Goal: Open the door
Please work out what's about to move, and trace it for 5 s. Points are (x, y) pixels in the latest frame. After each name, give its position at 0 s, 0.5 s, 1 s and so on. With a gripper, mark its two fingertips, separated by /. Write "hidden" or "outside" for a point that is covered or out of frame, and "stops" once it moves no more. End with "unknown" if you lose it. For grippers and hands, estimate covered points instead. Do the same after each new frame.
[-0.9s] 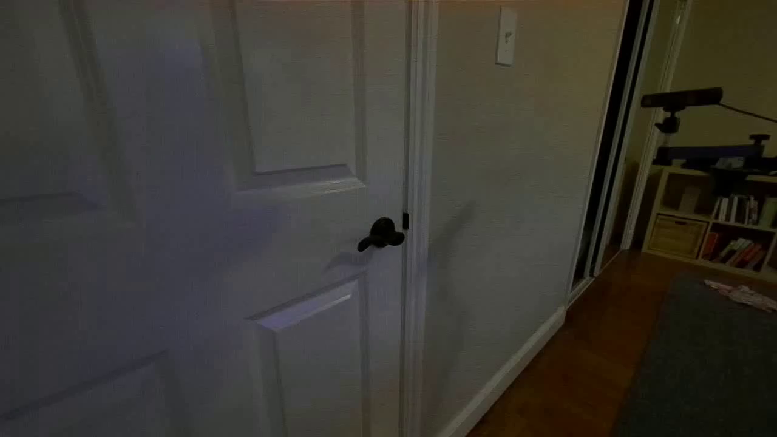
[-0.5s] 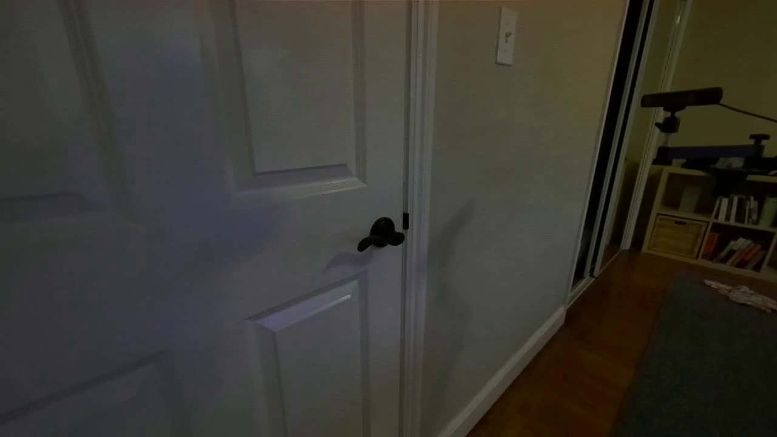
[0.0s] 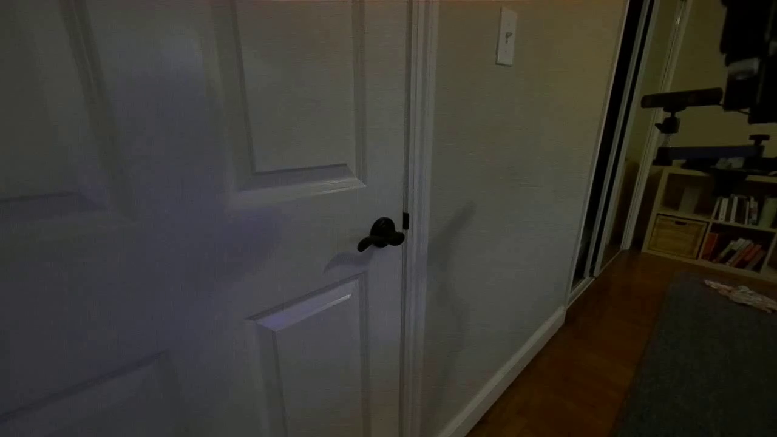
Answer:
gripper: (762, 120)/(741, 107) (663, 175)/(607, 170) (630, 187)/(571, 181) (616, 200)/(556, 192) (547, 253)/(490, 236) (486, 253)/(438, 229) (439, 235)/(402, 212) (388, 237)/(364, 219) (379, 242)/(363, 230) (380, 246)/(351, 225) (380, 244)/(347, 221)

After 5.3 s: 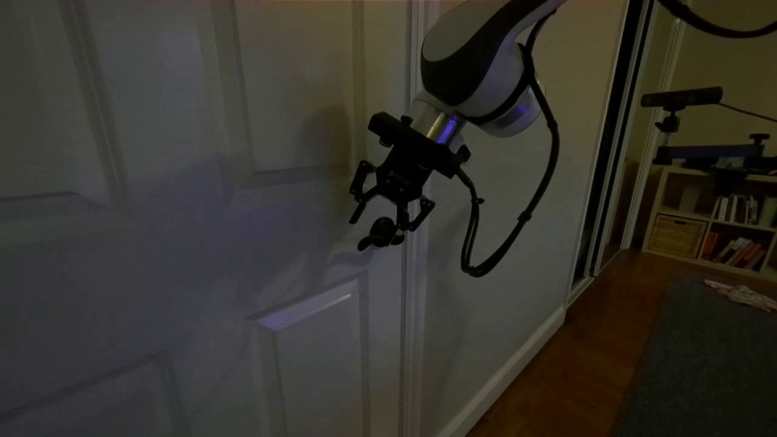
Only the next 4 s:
white paneled door with black handle: (203, 218) (203, 218) (203, 218) (204, 218) (206, 218) (212, 218) (226, 218) (248, 218) (261, 218)
gripper: (386, 244)/(355, 224) (381, 249)/(360, 236) (373, 254)/(362, 246) (375, 260)/(363, 252) (380, 275)/(368, 269) (395, 291)/(383, 285) (408, 296)/(393, 290) (455, 317)/(426, 307) (550, 255)/(487, 233)

